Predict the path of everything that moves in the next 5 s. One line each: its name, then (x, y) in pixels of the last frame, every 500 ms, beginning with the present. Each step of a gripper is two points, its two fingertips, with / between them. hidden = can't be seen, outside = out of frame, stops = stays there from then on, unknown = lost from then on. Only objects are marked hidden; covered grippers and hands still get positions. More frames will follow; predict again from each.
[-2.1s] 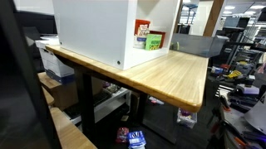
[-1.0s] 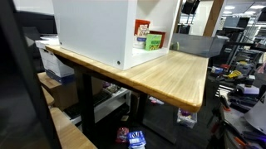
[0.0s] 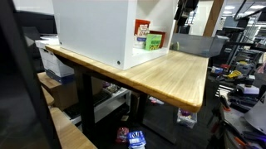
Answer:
small green vegetable box: (153, 42) (153, 42) (153, 42) (153, 42) (153, 42) (153, 42) (153, 42) (155, 42) (158, 43) (165, 35) (182, 20)
gripper: (177, 20)/(179, 26) (176, 19)/(179, 26) (166, 19)/(174, 28) (158, 21)/(169, 32) (155, 25)/(168, 36) (153, 31)/(168, 41) (151, 36)/(165, 46) (152, 42)/(161, 48) (155, 45)/(159, 48) (163, 37)/(167, 39) (178, 23)/(182, 25)

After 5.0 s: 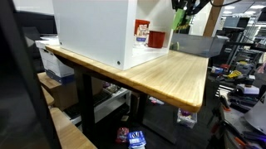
small green vegetable box: (182, 20) (196, 8) (206, 0) hidden hidden hidden hidden hidden hidden hidden hidden
gripper: (178, 23)/(182, 25) (191, 12)/(197, 13) outside outside outside outside outside outside outside outside outside

